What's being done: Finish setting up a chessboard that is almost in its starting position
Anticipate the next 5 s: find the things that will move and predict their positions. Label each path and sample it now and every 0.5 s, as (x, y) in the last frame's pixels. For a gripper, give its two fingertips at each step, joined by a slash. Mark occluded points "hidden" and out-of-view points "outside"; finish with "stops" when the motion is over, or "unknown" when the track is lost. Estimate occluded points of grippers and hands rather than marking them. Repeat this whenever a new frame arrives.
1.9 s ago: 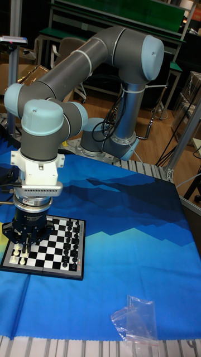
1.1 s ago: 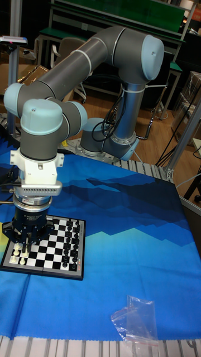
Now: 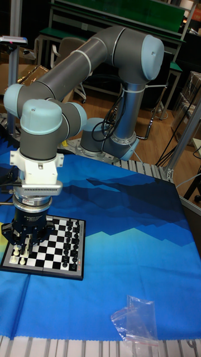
black two-finger gripper: (22, 253)/(30, 254) (23, 251)/(31, 251) (25, 248)/(32, 248) (29, 241)/(34, 242) (33, 236)/(35, 237) (45, 232)/(48, 232) (58, 227)/(60, 228) (63, 226)/(66, 227) (65, 227)/(67, 227) stops

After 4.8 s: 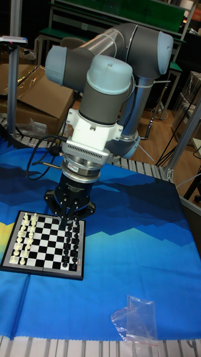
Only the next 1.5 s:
black two-finger gripper: (61, 229)/(63, 229) (69, 227)/(71, 228) (77, 226)/(79, 226) (87, 225)/(89, 226)

